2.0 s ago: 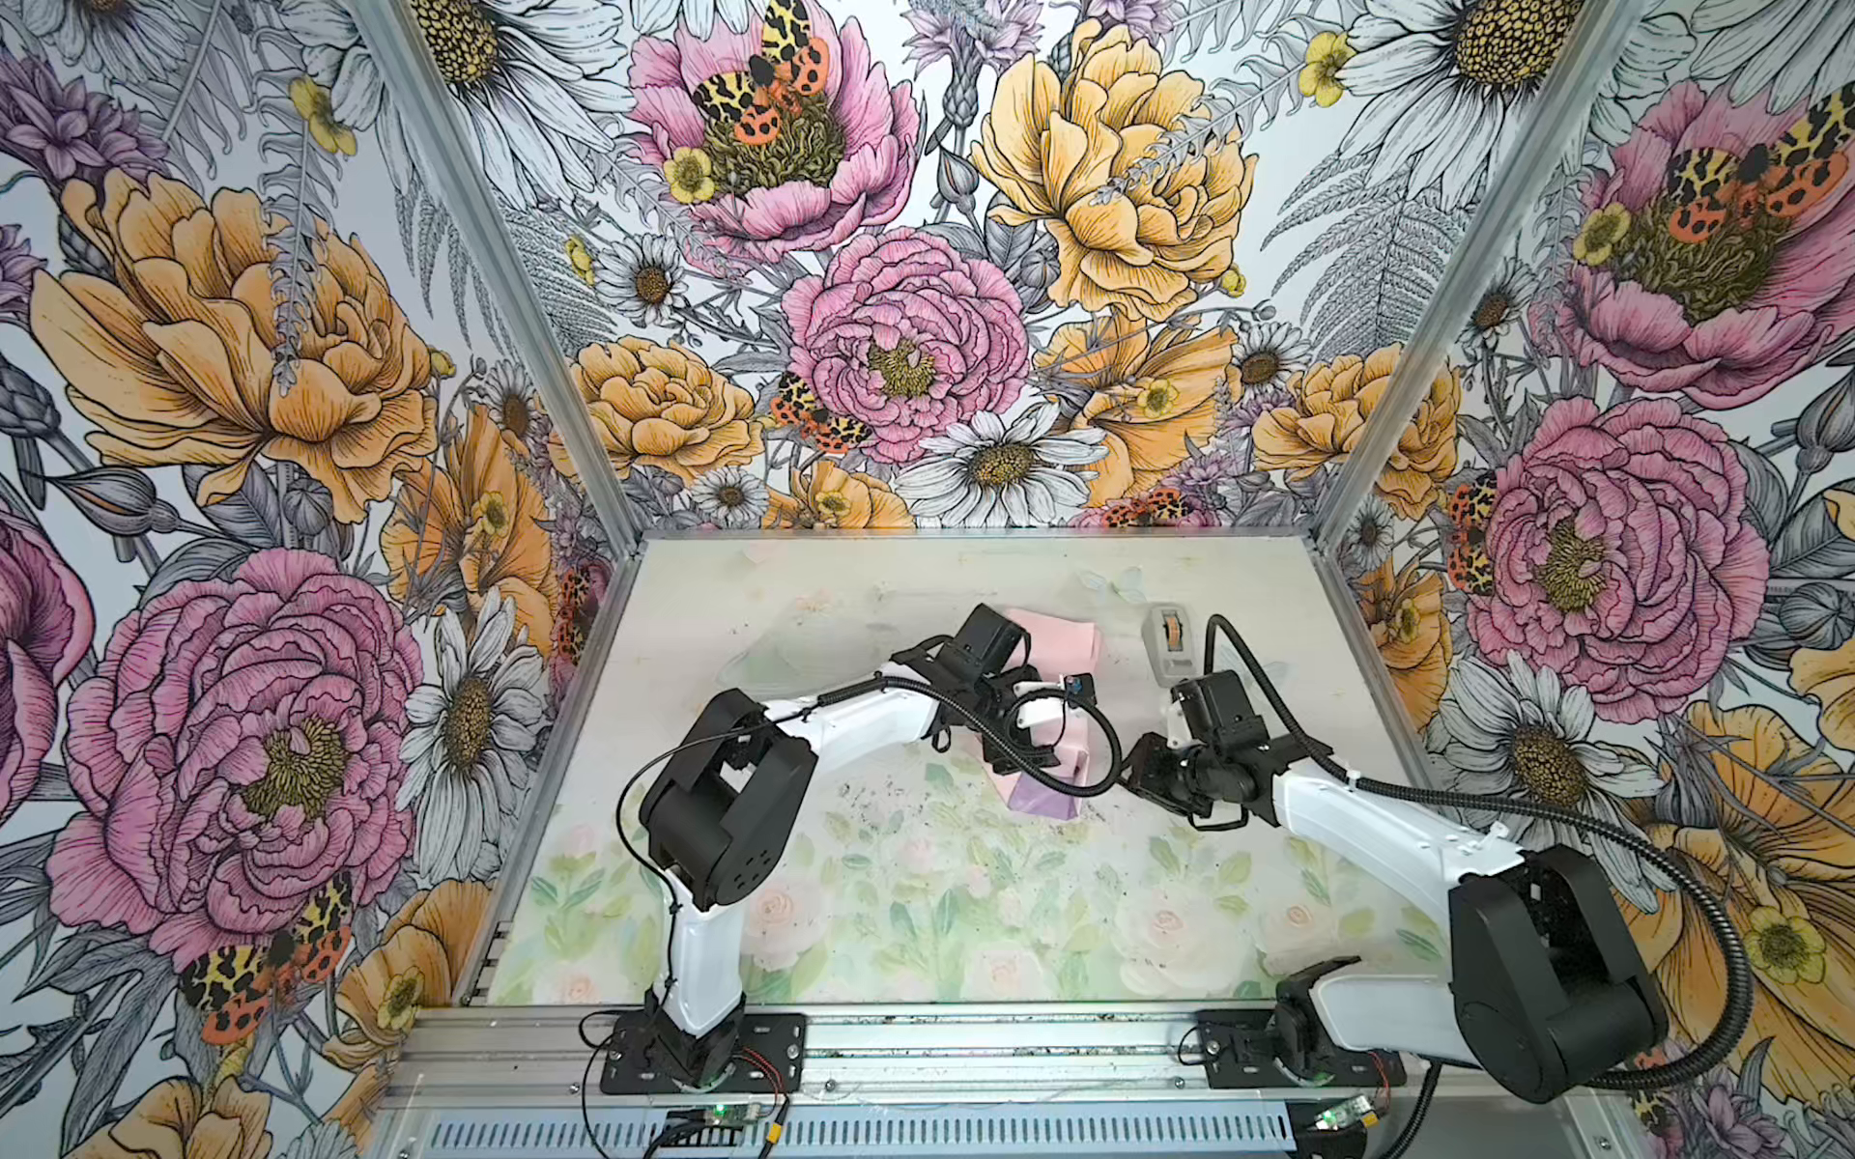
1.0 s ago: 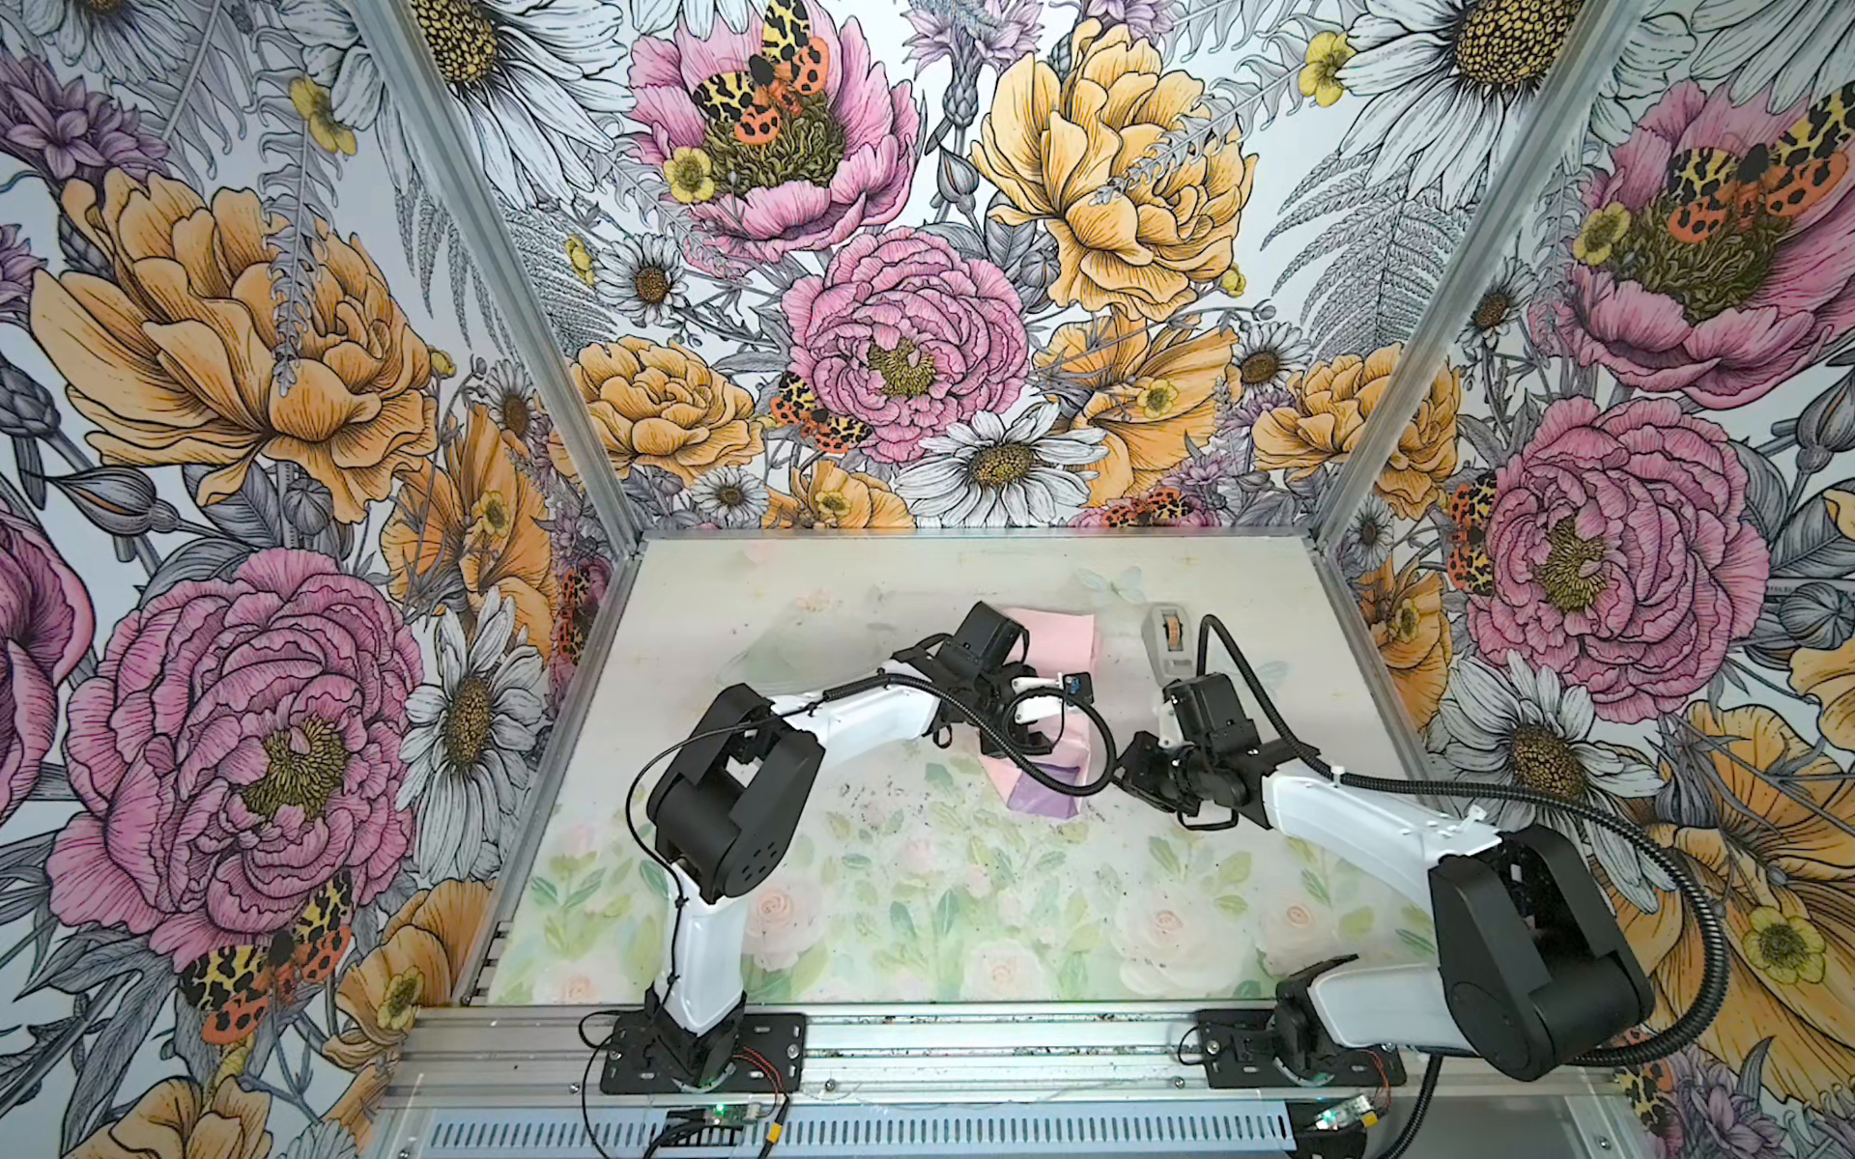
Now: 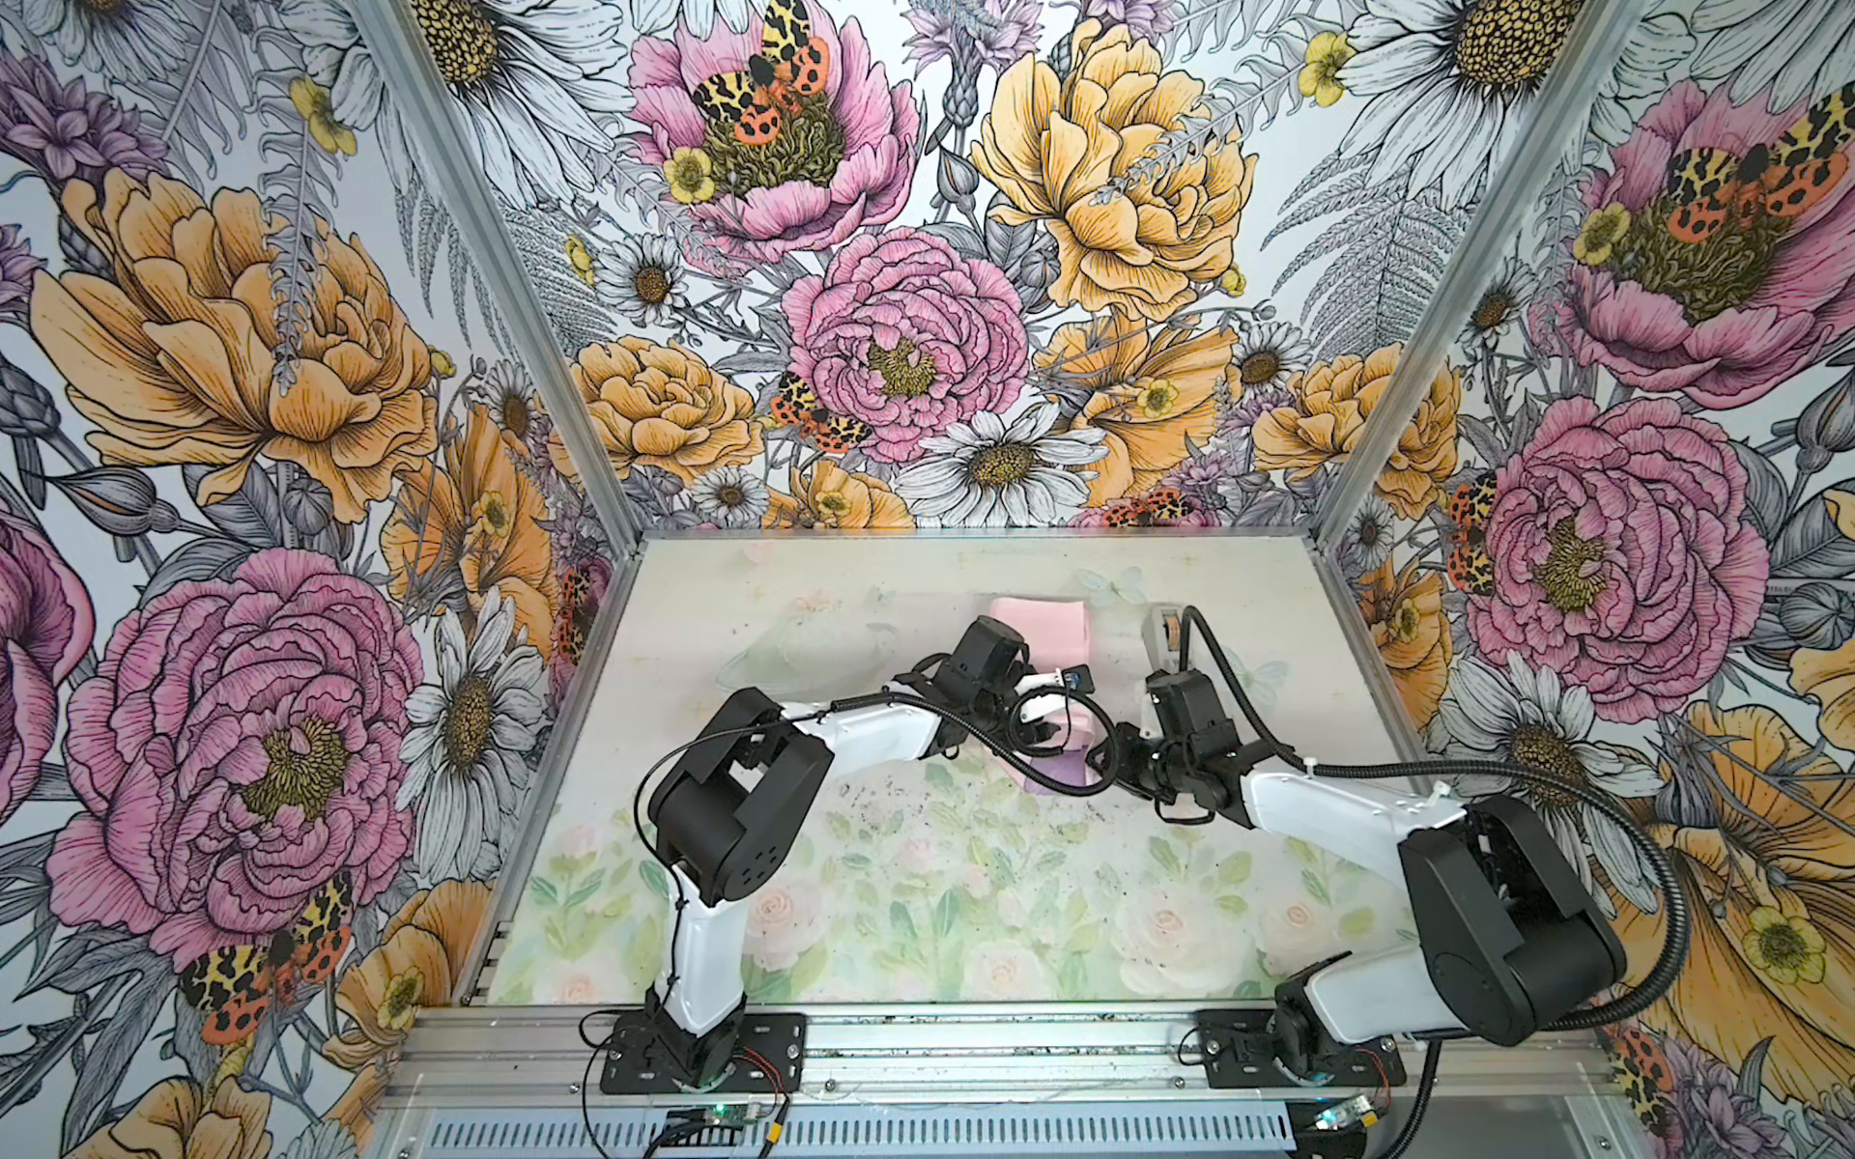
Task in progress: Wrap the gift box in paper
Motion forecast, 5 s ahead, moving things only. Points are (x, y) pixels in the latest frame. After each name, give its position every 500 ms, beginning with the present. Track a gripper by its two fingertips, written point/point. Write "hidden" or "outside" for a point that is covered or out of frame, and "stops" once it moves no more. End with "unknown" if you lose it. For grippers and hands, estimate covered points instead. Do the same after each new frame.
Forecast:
robot's right gripper: (1090, 756)/(1103, 763) (1113, 761)/(1123, 766) (1080, 759)/(1088, 763) (1081, 759)/(1088, 762) (1103, 761)/(1111, 765) (1071, 760)/(1077, 762) (1059, 751)/(1064, 753) (1058, 749)/(1062, 751) (1055, 741)/(1062, 744) (1058, 747)/(1065, 749) (1095, 706)/(1121, 717)

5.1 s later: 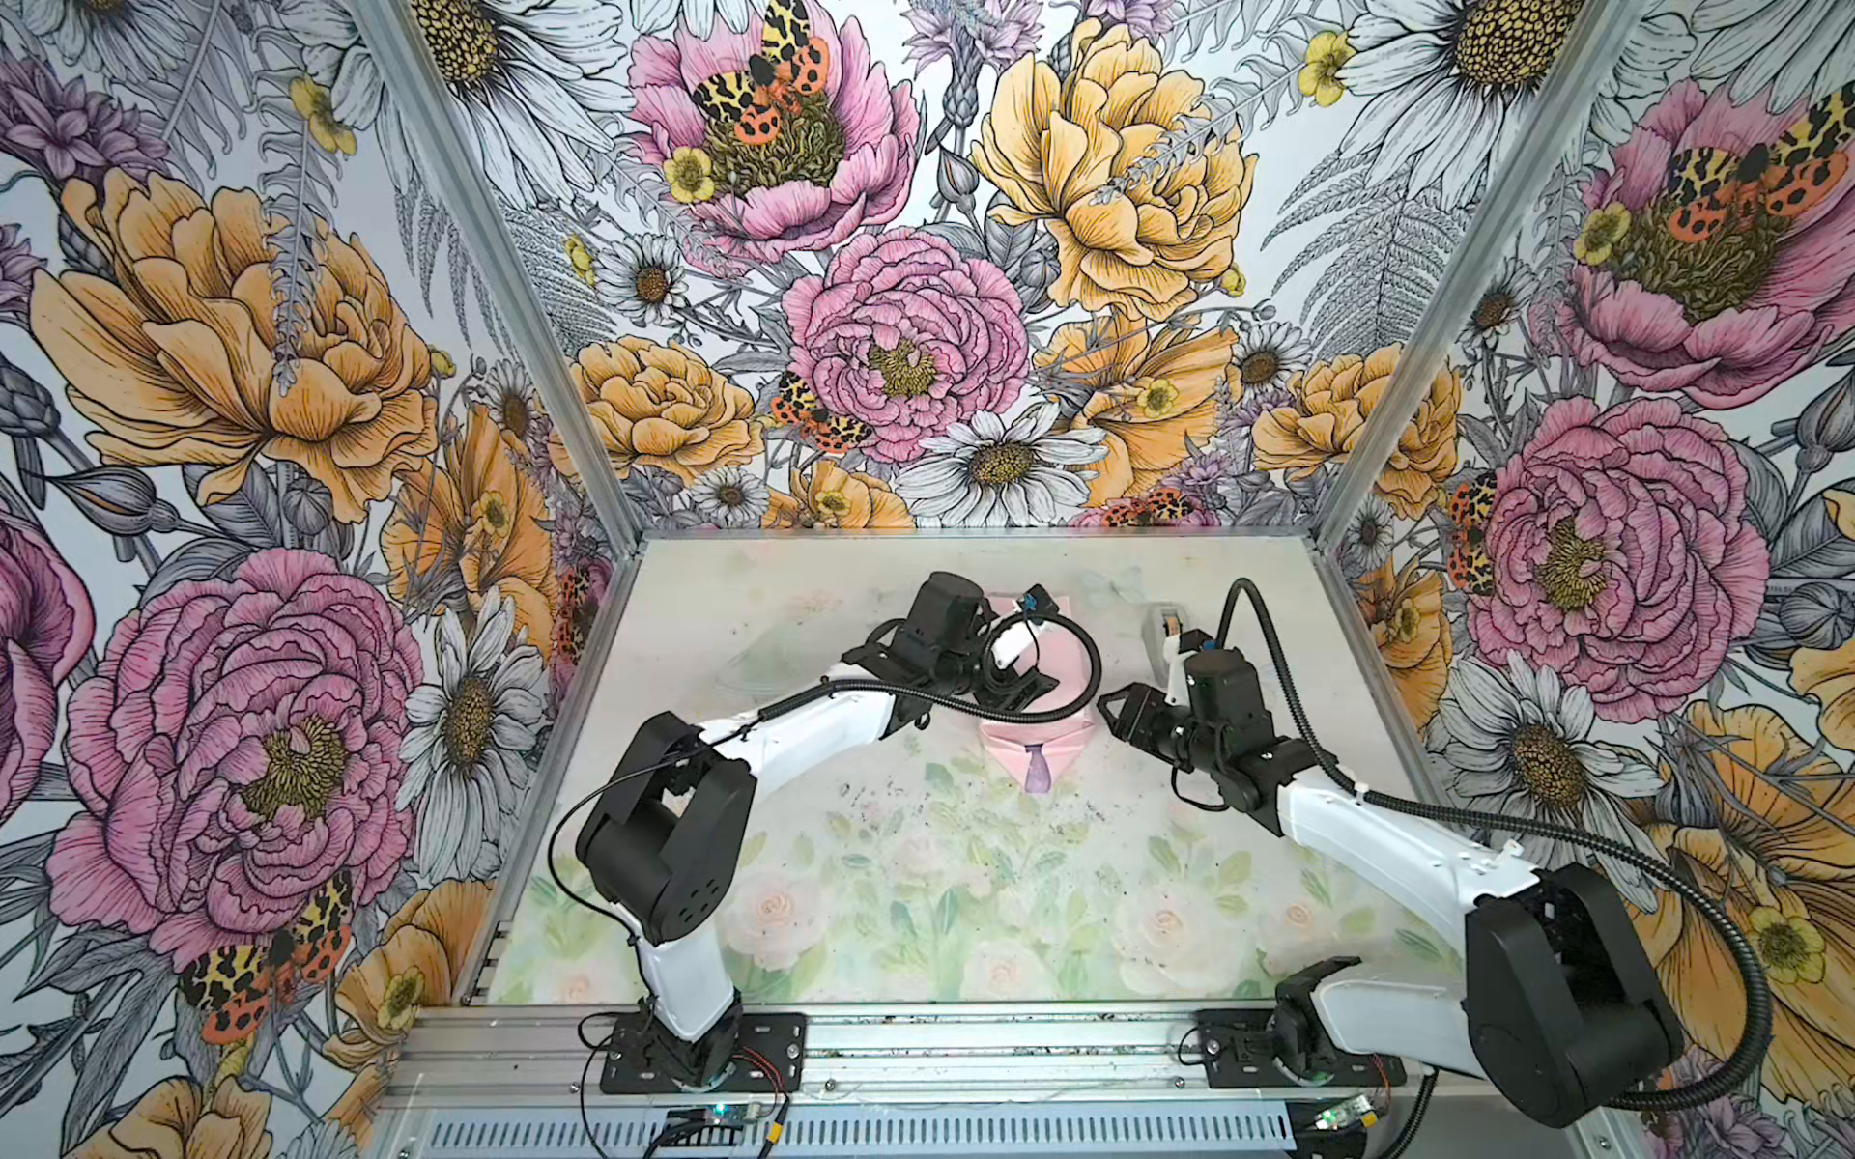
robot's left gripper: (1026, 643)/(1053, 684) (958, 667)/(994, 697) (963, 669)/(995, 707) (959, 638)/(999, 660) (971, 689)/(1005, 696) (980, 721)/(1011, 726) (976, 669)/(1019, 700) (1015, 704)/(1042, 741) stops
robot's right gripper: (1099, 702)/(1125, 715) (1064, 698)/(1095, 710) (1074, 707)/(1094, 713) (1074, 694)/(1106, 705) (1070, 706)/(1087, 710) (1067, 715)/(1081, 717) (1082, 701)/(1108, 707) (1121, 770)/(1141, 780) (1103, 766)/(1119, 774) (1073, 760)/(1083, 764) (1061, 749)/(1067, 752)

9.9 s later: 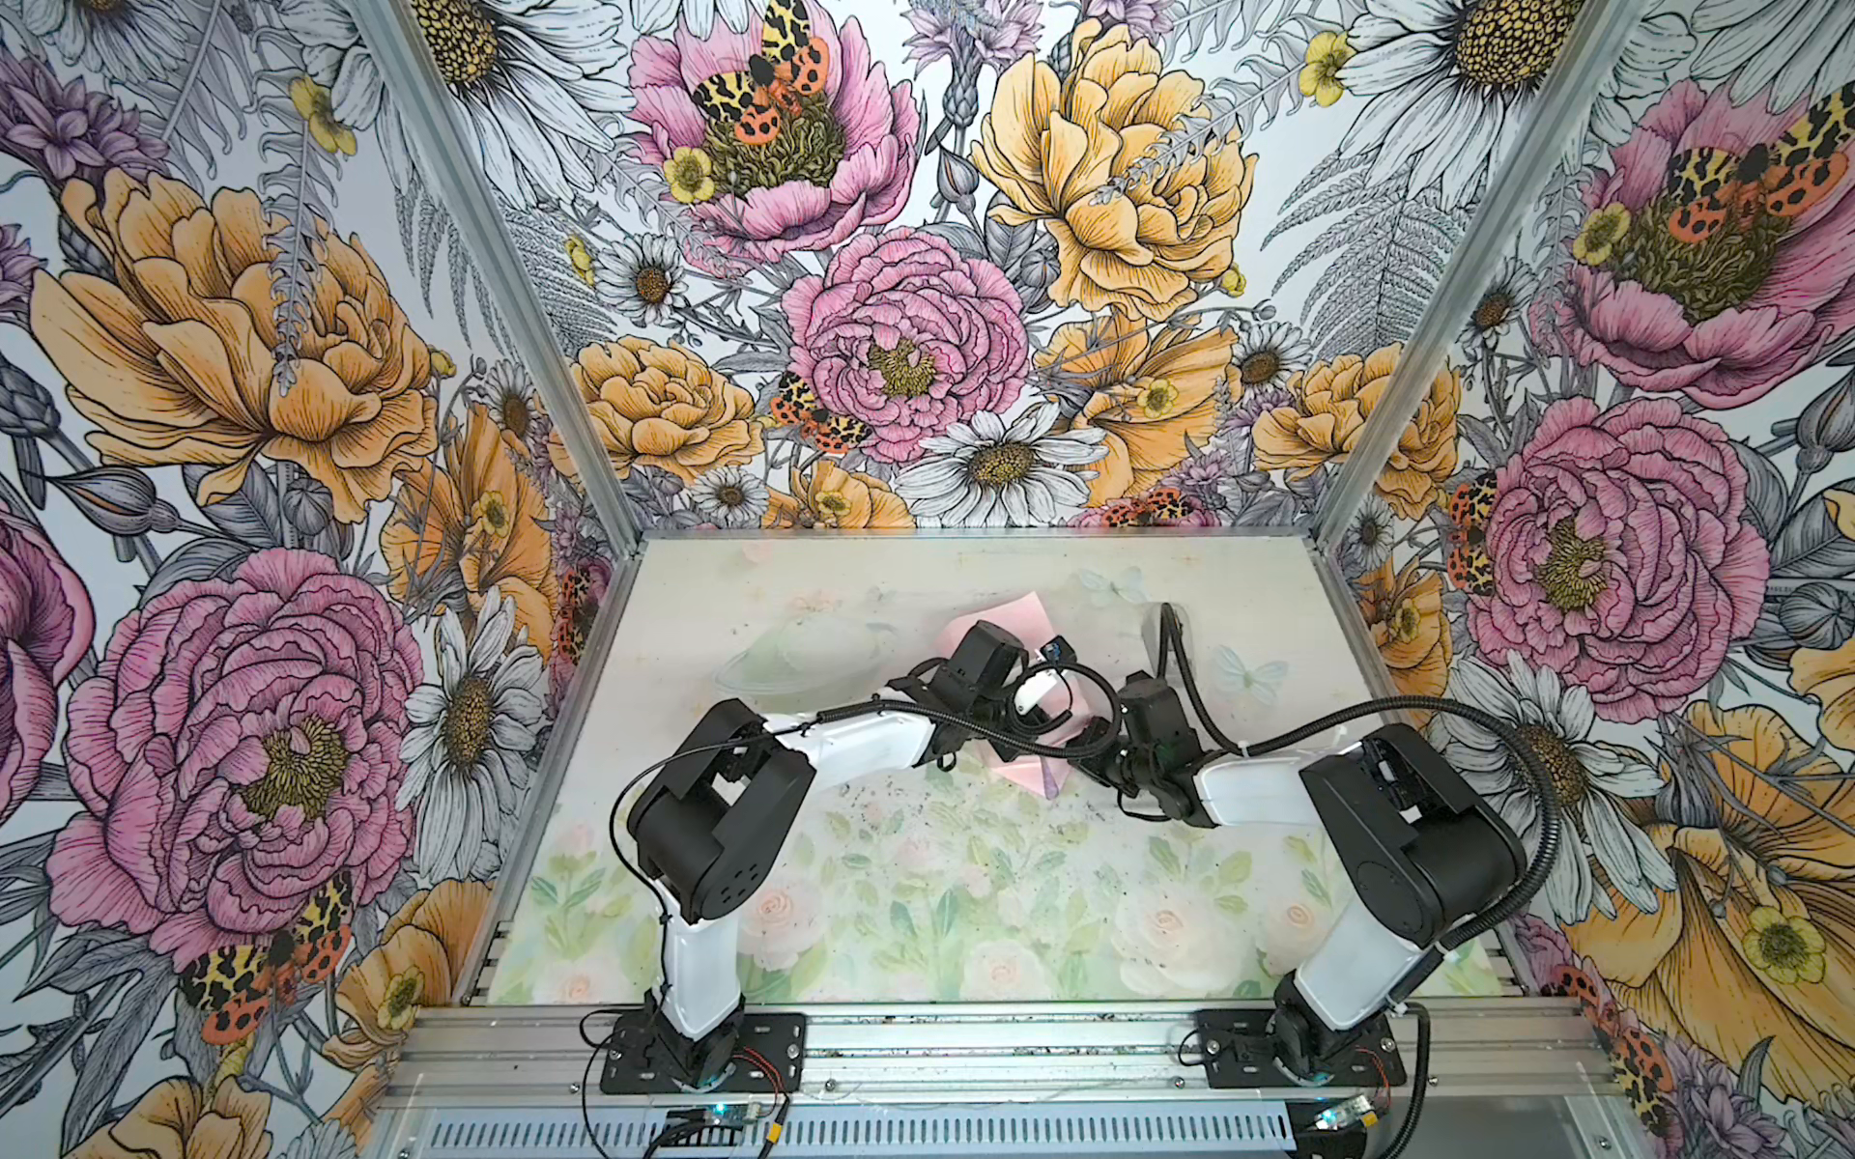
robot's right gripper: (1068, 747)/(1068, 747) (1061, 747)/(1062, 748) (1076, 727)/(1077, 727) (1079, 721)/(1085, 724) (1072, 701)/(1094, 718) (1062, 700)/(1087, 725) (1059, 699)/(1089, 725) (1057, 704)/(1083, 729) (1061, 703)/(1081, 723) (1068, 699)/(1094, 727) (1077, 694)/(1100, 722)

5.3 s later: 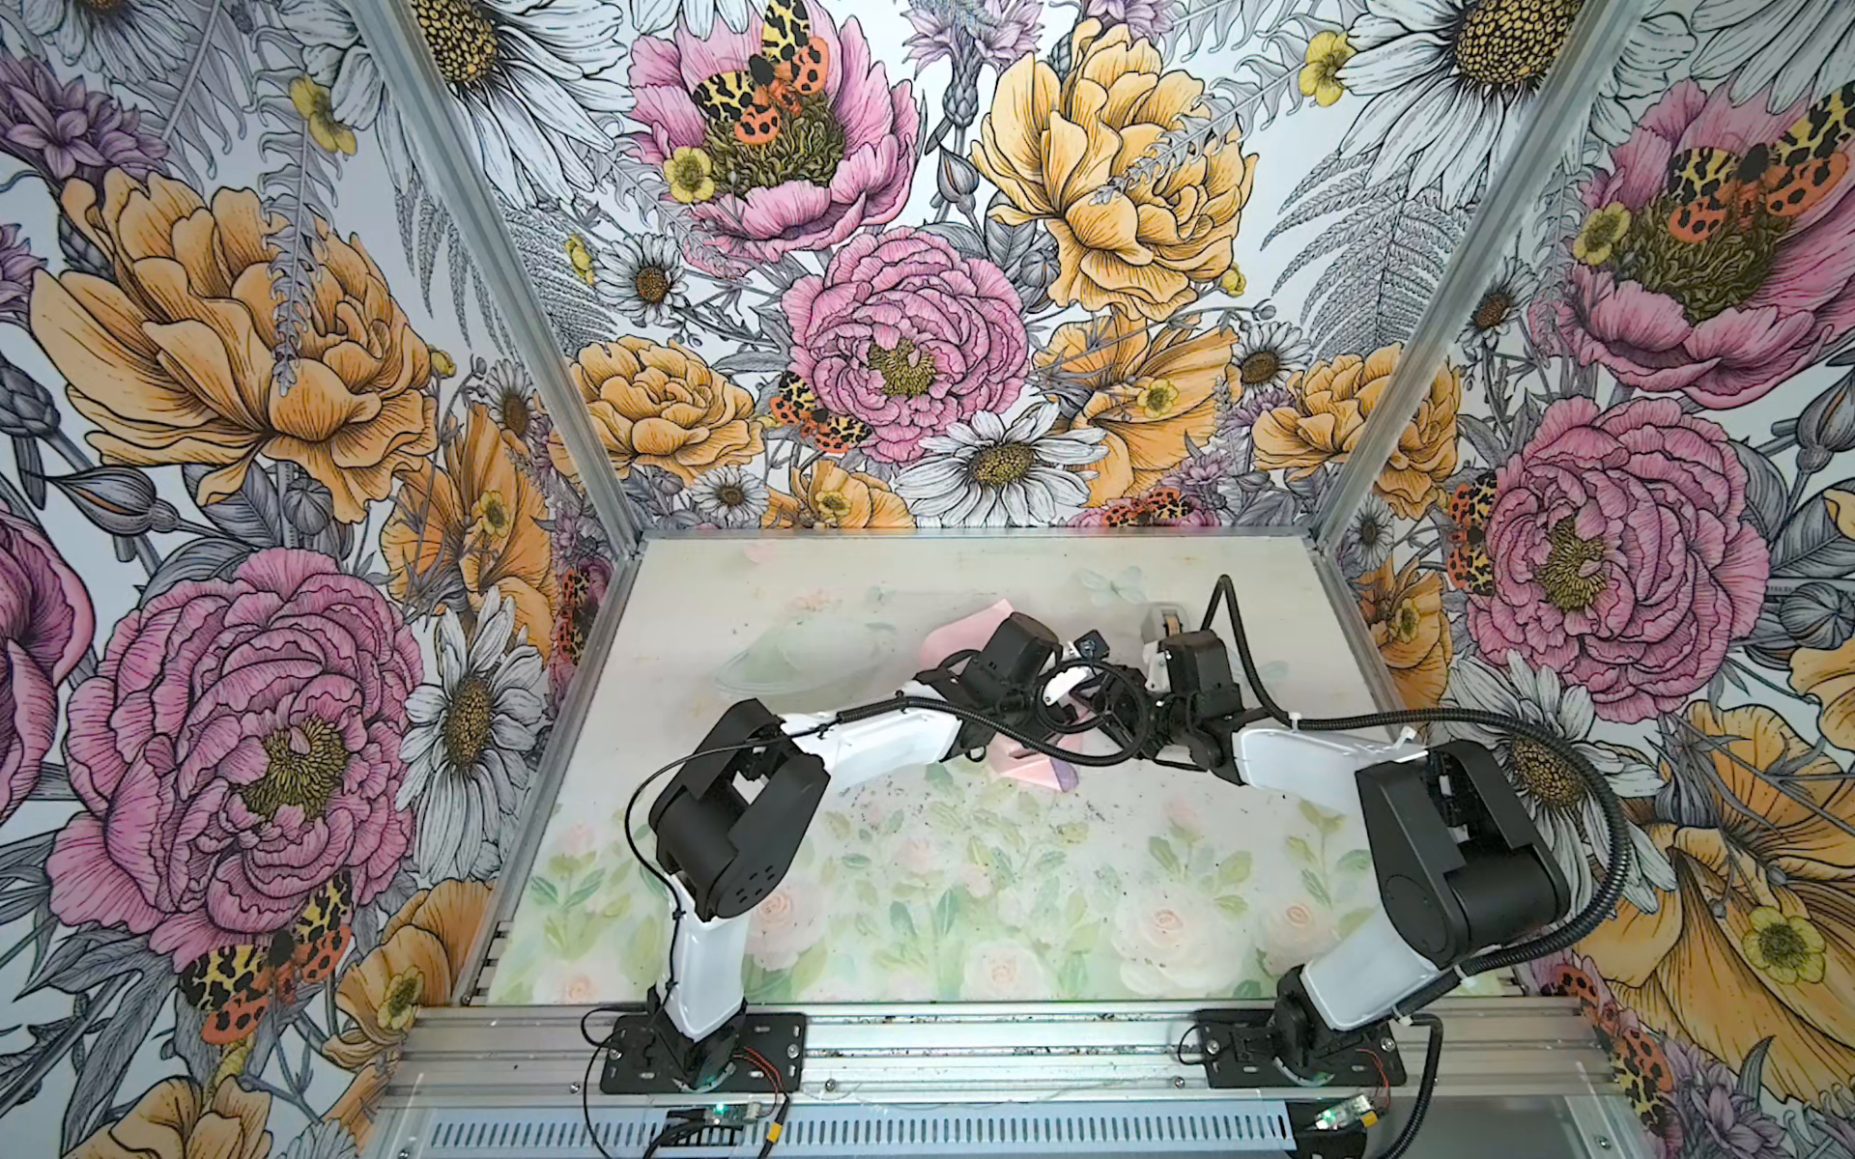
robot's left gripper: (1046, 673)/(1071, 711) (1049, 680)/(1072, 716) (1059, 691)/(1073, 714) (1062, 694)/(1071, 709) (1063, 694)/(1071, 707) (1054, 686)/(1076, 720) (1049, 652)/(1072, 697) (1056, 782)/(1059, 821) (1052, 770)/(1055, 800) (1057, 767)/(1059, 784) (1055, 768)/(1055, 769)
robot's right gripper: (1074, 690)/(1097, 719) (1094, 686)/(1116, 716) (1108, 718)/(1120, 735) (1096, 703)/(1106, 717) (1078, 710)/(1087, 720) (1081, 706)/(1091, 716) (1111, 702)/(1127, 720) (1090, 671)/(1112, 689) (1083, 672)/(1105, 690) (1086, 673)/(1108, 690) (1097, 691)/(1119, 709)

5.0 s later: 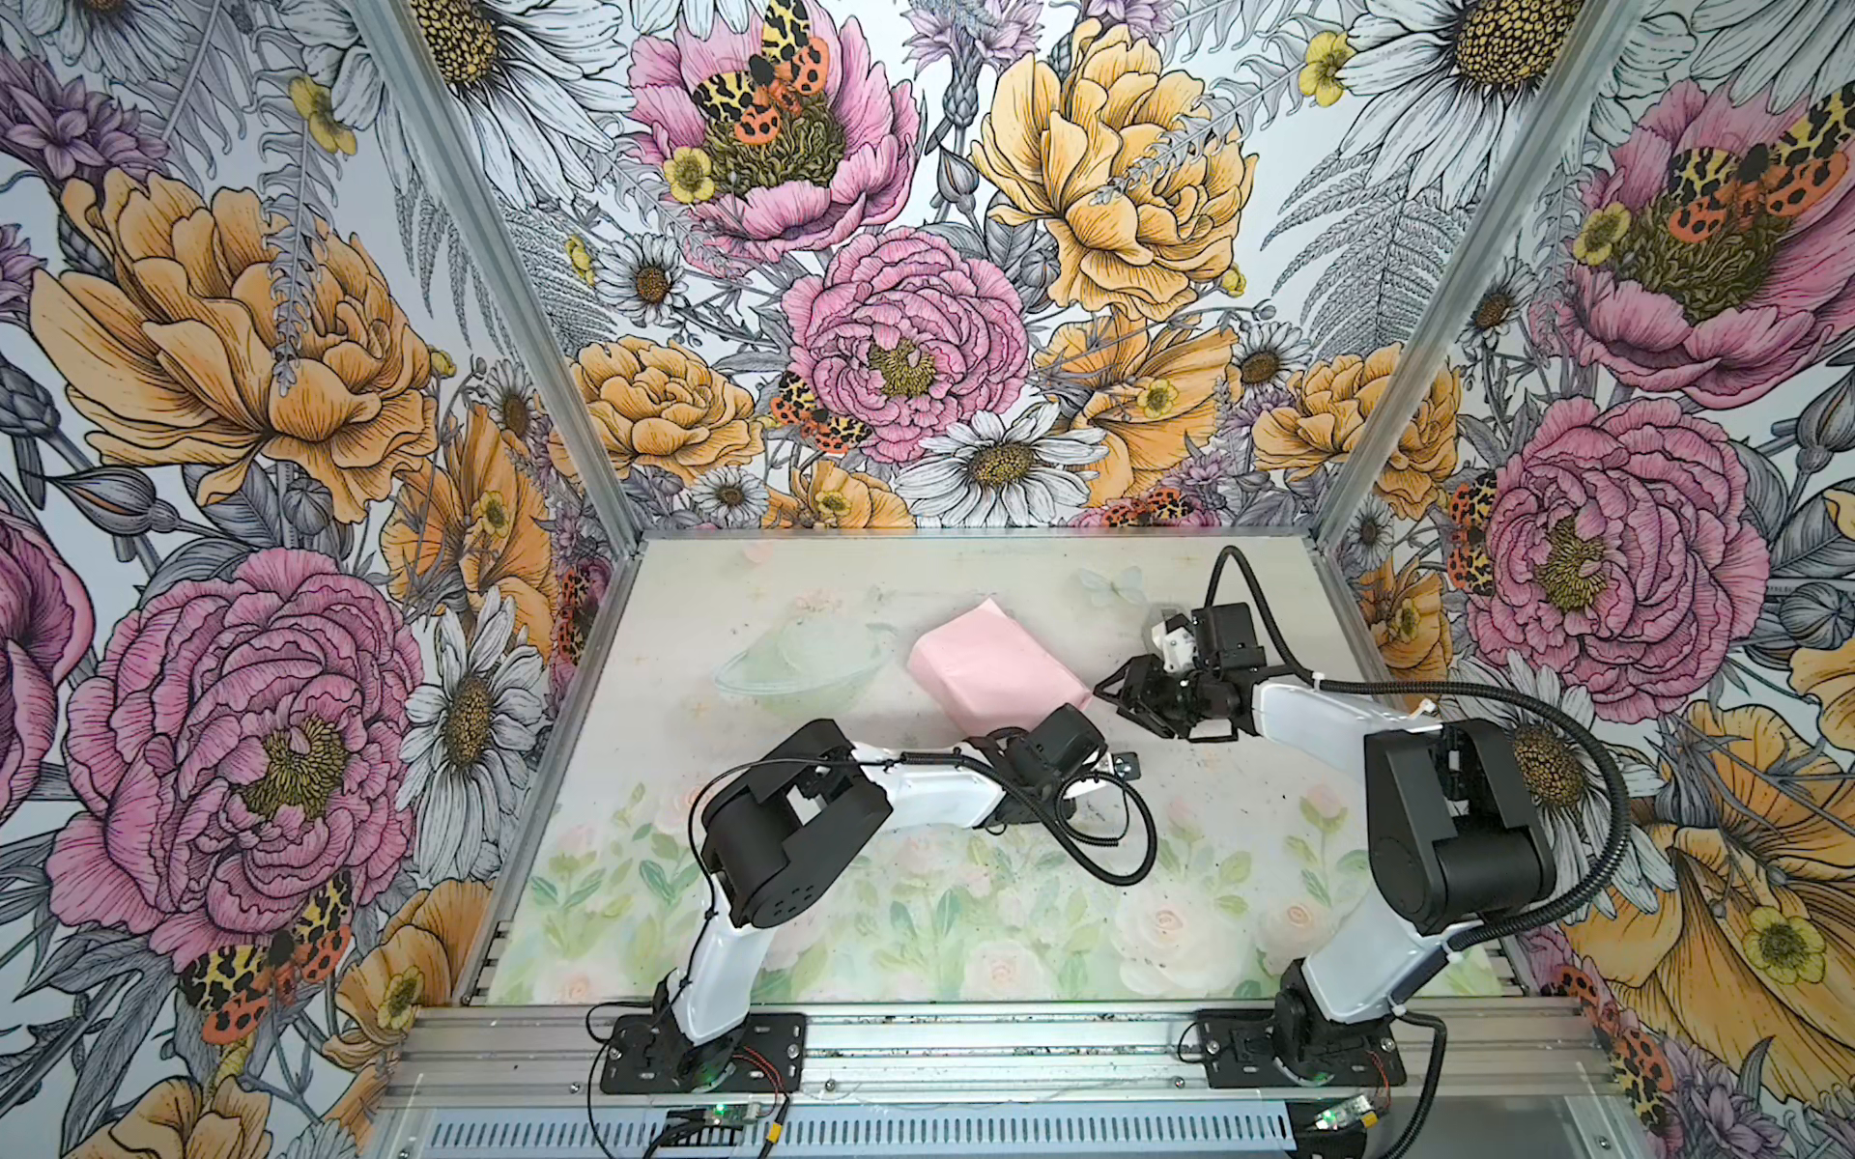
robot's left gripper: (1055, 768)/(1055, 769) (1051, 758)/(1051, 759) (1050, 757)/(1051, 758) (1049, 758)/(1049, 758) (1049, 757)/(1049, 757) (1037, 689)/(1066, 761) (1027, 706)/(1050, 777) (1027, 692)/(1050, 762) (1014, 680)/(1040, 749) (1031, 707)/(1050, 778) (1030, 700)/(1048, 751)
robot's right gripper: (1097, 691)/(1119, 709) (1097, 739)/(1116, 760) (1084, 743)/(1099, 763) (1071, 742)/(1080, 757) (1071, 748)/(1071, 749) stops

